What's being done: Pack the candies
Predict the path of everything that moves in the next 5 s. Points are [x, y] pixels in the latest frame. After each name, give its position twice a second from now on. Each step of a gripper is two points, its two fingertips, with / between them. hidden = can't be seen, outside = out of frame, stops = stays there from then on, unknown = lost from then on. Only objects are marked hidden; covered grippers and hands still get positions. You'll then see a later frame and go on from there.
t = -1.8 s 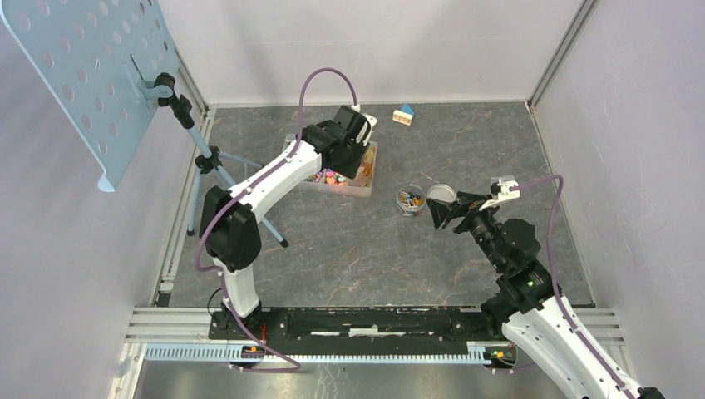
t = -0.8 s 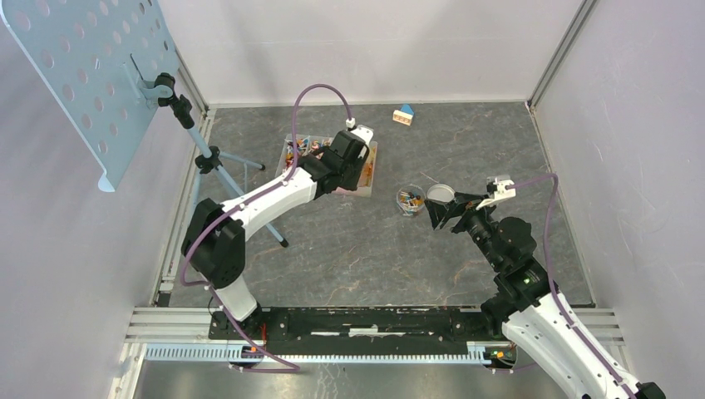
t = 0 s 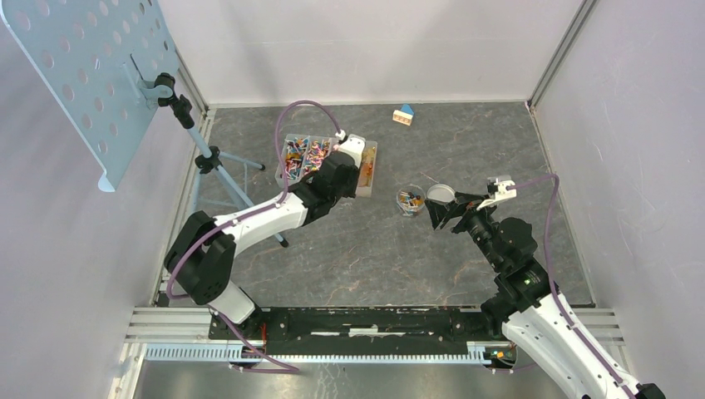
clear plastic scoop: [352, 180] [352, 179] [352, 179] [350, 180] [347, 182] [349, 182] [362, 180] [381, 185] [393, 193] [397, 202] [396, 201]
robot's left gripper: [348, 177]/[356, 180] [347, 182]/[354, 184] [346, 182]/[353, 185] [342, 185]/[349, 188] [339, 188]/[346, 192] [336, 188]/[343, 192] [343, 186]/[350, 191] [357, 194]/[363, 200] [372, 199]/[377, 206] [376, 203]/[381, 210] [378, 201]/[383, 208]

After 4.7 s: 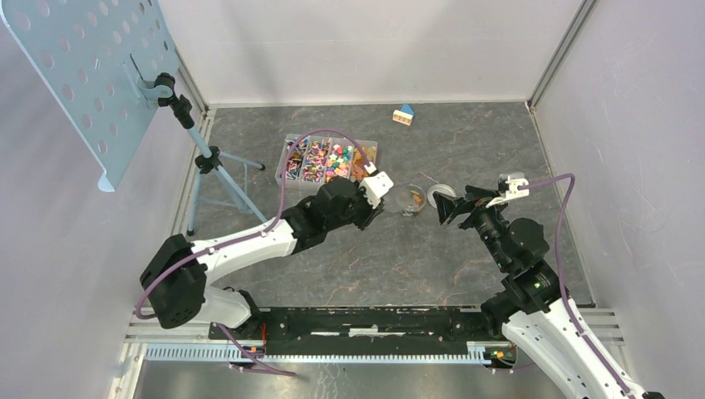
clear plastic scoop: [397, 202] [396, 201] [388, 195] [374, 185] [363, 175] hidden hidden hidden hidden [357, 176] [355, 175]
robot's left gripper: [378, 202]/[383, 209] [375, 201]/[381, 208] [366, 196]/[372, 203] [342, 176]/[349, 181] [345, 173]/[352, 177] [349, 171]/[356, 175] [349, 172]/[356, 175] [347, 179]/[354, 182] [345, 182]/[352, 185] [343, 185]/[350, 188] [338, 184]/[346, 186]

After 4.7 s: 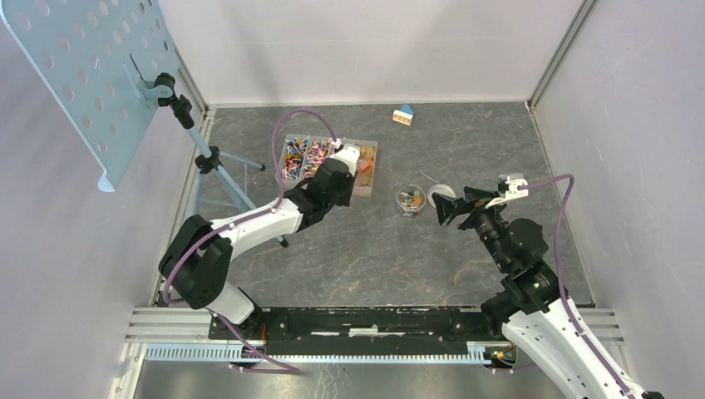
clear plastic scoop: [357, 175] [354, 174] [348, 174] [348, 169] [358, 171] [380, 186] [394, 196] [396, 202] stops
robot's left gripper: [341, 185]/[349, 188] [336, 185]/[344, 188] [330, 185]/[338, 188] [326, 178]/[334, 183] [337, 184]/[344, 189] [359, 198]/[366, 204] [367, 202]/[373, 208] [370, 204]/[376, 210] [375, 204]/[381, 210] [380, 200]/[386, 205] [382, 199]/[388, 204]
robot's right gripper: [435, 192]/[464, 187] [435, 192]/[464, 187] [433, 193]/[462, 188] [432, 193]/[461, 188] [433, 193]/[461, 188] [423, 195]/[447, 191] [416, 195]/[419, 194] [407, 196]/[410, 195] stops

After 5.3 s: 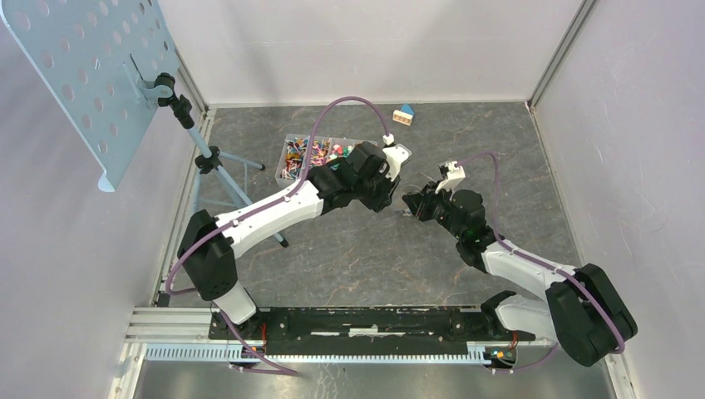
clear plastic scoop: [400, 199] [399, 198] [374, 172] [341, 163] [342, 164] [344, 165] [351, 168] [355, 172] [355, 176] hidden [354, 179]
robot's left gripper: [384, 197]/[390, 202] [383, 194]/[389, 200] [356, 173]/[363, 178] [323, 164]/[331, 167] [326, 165]/[334, 167] [328, 165]/[335, 168] [338, 168]/[345, 171] [345, 173]/[353, 176] [346, 177]/[353, 180] [344, 185]/[351, 188] [340, 189]/[347, 192]
robot's right gripper: [403, 196]/[406, 195] [404, 196]/[408, 196] [407, 190]/[429, 184] [426, 190]/[454, 182] [430, 191]/[460, 183] [432, 190]/[462, 183] [431, 190]/[461, 183] [431, 191]/[460, 183] stops

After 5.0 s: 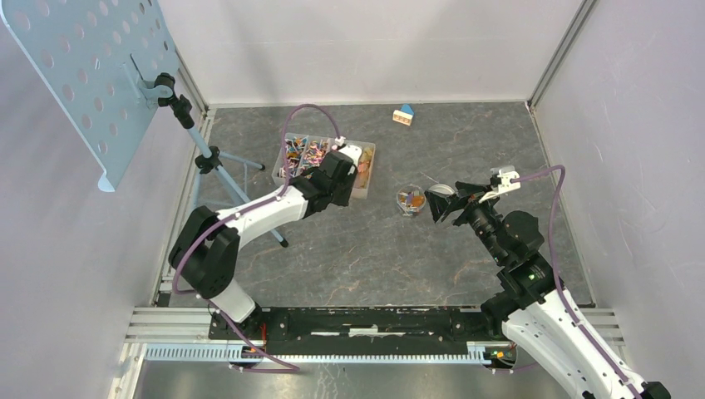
clear plastic scoop: [354, 179] [351, 176] [353, 167] [362, 162] [385, 190] [397, 201] stops
robot's left gripper: [339, 190]/[346, 193] [333, 190]/[341, 193] [332, 183]/[339, 187] [339, 181]/[346, 185] [366, 202]/[372, 208] [373, 206]/[379, 212] [370, 206]/[376, 212] [370, 207]/[376, 213] [370, 204]/[376, 210] [375, 203]/[381, 209] [384, 201]/[390, 207]
robot's right gripper: [427, 190]/[455, 182] [426, 190]/[455, 183] [426, 189]/[454, 182] [419, 188]/[443, 181] [415, 183]/[420, 181] [408, 199]/[413, 197] [406, 202]/[410, 200] stops

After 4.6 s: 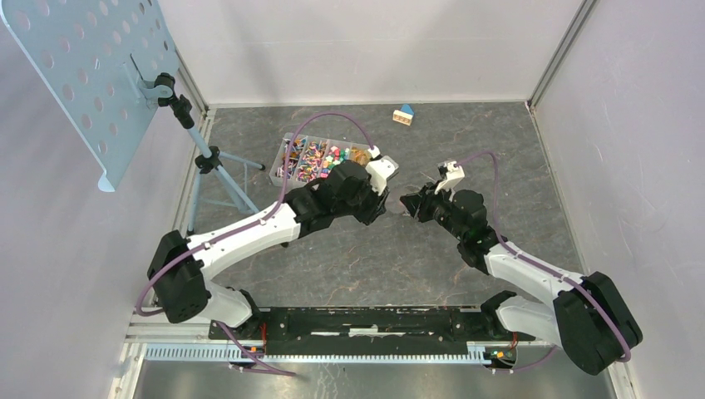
clear plastic scoop: [400, 203] [400, 203] [389, 201] [372, 198] [388, 233] [426, 268] [449, 276] stops
robot's left gripper: [379, 204]/[385, 209] [384, 200]/[390, 206] [381, 197]/[387, 203] [358, 196]/[364, 201] [362, 238]/[367, 244] [408, 264]/[411, 272] [433, 272]/[436, 281] [421, 255]/[432, 283] [393, 215]/[412, 245] [346, 192]/[369, 209] [346, 199]/[368, 217]
robot's right gripper: [401, 197]/[406, 196] [403, 198]/[407, 197] [403, 199]/[408, 197] [405, 194]/[431, 187] [427, 202]/[457, 199] [446, 195]/[479, 195] [450, 195]/[484, 196] [448, 197]/[481, 198] [442, 203]/[467, 203] [452, 204]/[460, 205] [458, 202]/[463, 203]

